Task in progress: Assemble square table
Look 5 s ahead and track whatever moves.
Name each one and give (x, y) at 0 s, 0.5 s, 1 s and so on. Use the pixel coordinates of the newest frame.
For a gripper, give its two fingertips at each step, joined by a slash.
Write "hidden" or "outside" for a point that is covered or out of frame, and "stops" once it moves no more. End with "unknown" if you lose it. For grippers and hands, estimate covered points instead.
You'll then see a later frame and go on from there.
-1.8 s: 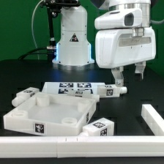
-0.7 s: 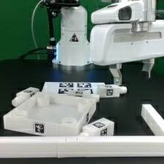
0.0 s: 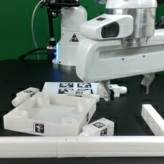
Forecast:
white table leg with tags: (97, 130) (97, 130) (97, 130) (97, 130) (97, 130) (97, 130) (97, 130) (97, 130) (97, 130) (97, 130) (99, 122)
gripper: (112, 99)/(140, 94) (110, 102)/(139, 97) (99, 111)/(130, 105) (97, 113)/(130, 111) (96, 114)/(128, 113) (99, 114)/(131, 115) (99, 116)/(129, 119) (93, 124)/(123, 127) (91, 126)/(121, 128) (89, 127)/(119, 128) (96, 126)/(112, 127)

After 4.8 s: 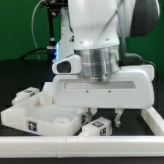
white table leg with tags: (96, 129) (103, 111) (112, 96) (119, 89) (120, 90) (117, 97) stops
gripper: (95, 126)/(113, 127) (103, 109)/(119, 109) (107, 94)/(121, 94) (121, 79)/(133, 79) (124, 79)/(136, 80) (133, 84)/(143, 84) (120, 79)/(142, 79) (115, 77)/(140, 77) (81, 76)/(107, 74) (76, 78)/(102, 76) (45, 83)/(72, 81)

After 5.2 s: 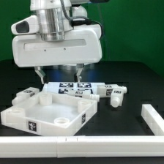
white square tabletop: (51, 114) (51, 114) (51, 114) (56, 114) (81, 114) (94, 116) (107, 118) (116, 122) stops
gripper: (47, 83)/(74, 82) (21, 93)/(49, 92) (7, 108)/(34, 108) (15, 110)/(26, 109) (46, 107)/(48, 107) (53, 112)/(55, 112) (58, 115)/(61, 114) (77, 123)/(80, 123) (72, 123)/(83, 123) (76, 94)/(105, 93) (78, 94)/(106, 93)

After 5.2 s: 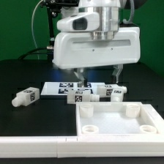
white table leg with tags: (83, 97) (83, 97) (83, 97) (83, 97) (83, 97) (83, 97) (82, 98) (77, 95) (70, 91) (68, 91) (64, 92)
gripper: (85, 87)/(110, 84) (81, 85)/(102, 82) (81, 89)/(97, 84) (83, 91)/(94, 85) (74, 93)/(86, 85) (69, 99)/(81, 92) (69, 99)/(75, 95) (62, 94)/(64, 90) (56, 93)/(55, 88) (66, 95)/(59, 91) (64, 98)/(55, 95)

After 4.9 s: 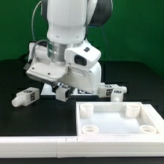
white table leg with tags: (65, 91) (61, 93) (59, 94) (59, 94) (59, 94) (59, 94) (59, 94) (59, 94) (59, 94) hidden hidden
gripper: (65, 97)/(56, 93) (63, 98)/(53, 95) (58, 90)/(40, 80) (64, 89)/(62, 77) (60, 89)/(66, 78) (56, 86)/(78, 81) (55, 86)/(80, 84) (51, 86)/(76, 85) (50, 89)/(74, 89) (50, 93)/(74, 93) (56, 94)/(70, 94)

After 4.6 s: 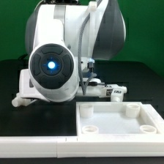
white table leg with tags: hidden hidden (90, 72) (98, 74) (114, 74) (120, 79) (145, 79) (150, 88) (147, 102) (151, 109) (150, 113)
gripper: (51, 94)/(74, 93) (57, 94)/(70, 94) (79, 80)/(90, 79) (85, 77)/(97, 76) (110, 66)/(123, 64) (115, 69)/(128, 68) (137, 67)/(151, 65) (141, 74)/(155, 73) (138, 89)/(153, 87) (142, 96)/(156, 94) (142, 101)/(156, 99)

